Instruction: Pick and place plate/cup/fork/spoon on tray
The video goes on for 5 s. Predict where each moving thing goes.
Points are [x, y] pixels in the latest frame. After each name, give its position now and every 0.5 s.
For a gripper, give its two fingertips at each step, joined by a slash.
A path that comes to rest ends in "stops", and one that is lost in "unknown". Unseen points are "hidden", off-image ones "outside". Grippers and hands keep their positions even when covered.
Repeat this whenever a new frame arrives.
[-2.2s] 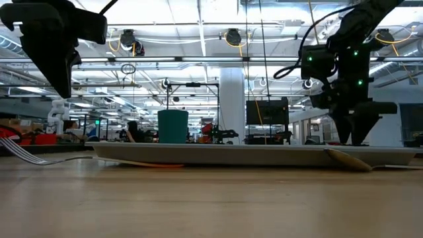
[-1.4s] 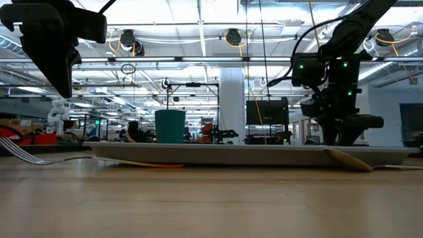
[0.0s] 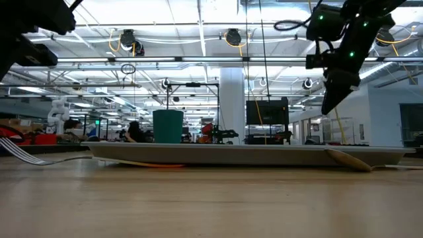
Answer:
lavender plate: hidden hidden hidden hidden hidden [36, 58] [127, 33] [186, 61] [220, 95] [220, 124] [223, 128]
robot's left gripper: outside outside outside outside outside outside [133, 76]/[134, 76] [167, 69]/[167, 69] [201, 91]/[201, 91] [206, 116]/[206, 116] [211, 121]/[211, 121]
robot's right gripper: [324, 112]/[324, 110] [319, 99]/[319, 99] [317, 97]/[316, 97] [316, 95]/[315, 96] [315, 95]/[314, 96] [315, 95]/[315, 96] [314, 94]/[314, 95] [313, 94]/[312, 94] [320, 96]/[318, 97] [315, 90]/[312, 92] [315, 92]/[312, 93]

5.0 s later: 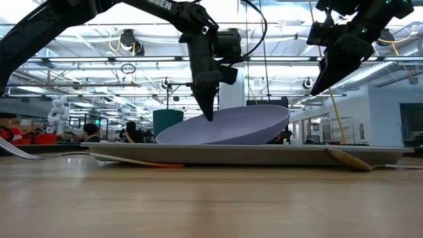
lavender plate: [223, 128] [224, 137] [223, 141] [223, 141] [223, 141] [227, 141] [226, 142] [220, 142] stops
robot's left gripper: [211, 121]/[211, 121] [214, 124]/[214, 124] [210, 124]/[210, 124] [216, 121]/[215, 121] [208, 143]/[206, 143] [213, 153]/[212, 153] [213, 153]/[211, 153] [205, 151]/[204, 151] [214, 128]/[213, 127] [261, 68]/[261, 68] [253, 39]/[253, 39]
robot's right gripper: [315, 92]/[312, 93] [315, 92]/[312, 93] [315, 92]/[313, 94] [305, 85]/[303, 87] [306, 85]/[305, 88] [306, 85]/[304, 88] [306, 85]/[305, 88] [306, 85]/[304, 88] [306, 85]/[304, 88] [312, 92]/[311, 92] [324, 99]/[324, 98]

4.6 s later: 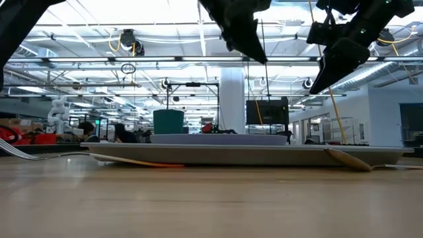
grey rectangular tray: [248, 155] [248, 155] [248, 155] [248, 155] [240, 155] [229, 155] [219, 155] [215, 155] stops
teal cup: [168, 130] [168, 130] [168, 130] [168, 130] [165, 130] [161, 130] [156, 130] stops
lavender plate: [219, 141] [219, 141] [219, 141] [219, 141] [213, 141] [206, 141] [198, 141] [195, 141] stops
orange-handled metal fork: [83, 155] [83, 155] [83, 155] [83, 155] [78, 155] [71, 156] stops
robot's left gripper: [266, 62]/[266, 62] [245, 15]/[245, 15] outside [150, 16]/[150, 16] [129, 24]/[129, 24] [125, 34]/[125, 34] [125, 35]/[125, 35] [124, 39]/[124, 39] stops
robot's right gripper: [313, 92]/[311, 92] [325, 99]/[324, 99] [330, 101]/[330, 101] [350, 131]/[350, 131] [352, 148]/[352, 148] [341, 152]/[341, 152] [330, 152]/[330, 152] [355, 124]/[355, 124] [382, 118]/[382, 118] [406, 129]/[406, 129] [415, 129]/[395, 132]

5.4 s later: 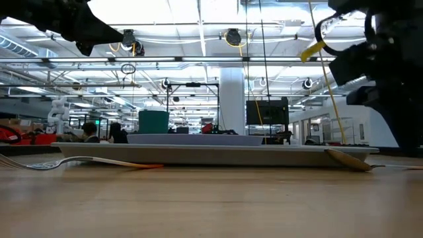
orange-handled metal spoon: [379, 164] [379, 164] [379, 164] [377, 164] [388, 139] [365, 123] [315, 119] [296, 125] [299, 138] [300, 147] [298, 149]
robot's left gripper: [124, 38]/[124, 38] [124, 38]/[124, 38] [124, 38]/[124, 38] [123, 41]/[123, 40] [123, 41]/[123, 40] [123, 40]/[123, 40] [122, 45]/[122, 44] [124, 39]/[124, 39] [130, 12]/[130, 11] [122, 3]/[122, 2] [121, 4]/[121, 3]
robot's right gripper: outside/[413, 152] outside/[418, 165] [413, 160]/[397, 159] [417, 177]/[407, 175] outside [335, 105]/[335, 105] [288, 114]/[288, 114] [299, 123]/[299, 123] [304, 140]/[304, 140] [304, 156]/[304, 156] [303, 153]/[303, 153]

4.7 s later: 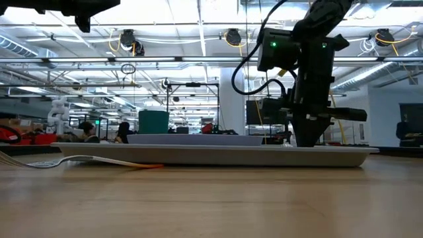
robot's left gripper: [121, 1]/[121, 1] [121, 3]/[121, 3] [121, 4]/[121, 3] [121, 4]/[121, 3] [121, 5]/[121, 5] [121, 6]/[121, 5] outside [119, 2]/[119, 2] [119, 4]/[119, 3] [124, 19]/[124, 19] [131, 22]/[131, 22]
robot's right gripper: [304, 155]/[304, 155] [303, 153]/[303, 153] [299, 153]/[305, 153] [291, 151]/[299, 153] [291, 148]/[297, 149] [250, 111]/[253, 113] [221, 34]/[220, 37] [185, 33]/[184, 33] [178, 68]/[167, 71] [139, 100]/[127, 98] [139, 106]/[126, 104]

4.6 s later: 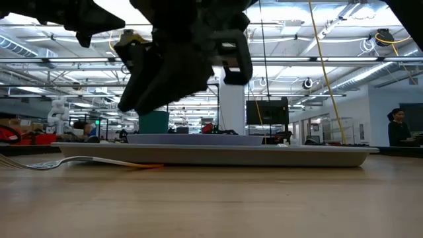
robot's left gripper: [126, 24]/[126, 24] [131, 17]/[131, 17] [110, 8]/[109, 8] [82, 51]/[82, 50] [103, 86]/[117, 71] [88, 132]/[112, 117] [78, 169]/[107, 157] [71, 156]/[73, 154] [70, 142]/[70, 141] [91, 145]/[101, 138] [87, 133]/[99, 123]
robot's right gripper: [138, 108]/[126, 107] [134, 88]/[121, 86] [244, 66]/[235, 69] [261, 47]/[264, 46] [279, 28]/[284, 29] [291, 34]/[296, 36] [287, 34]/[291, 37] stops

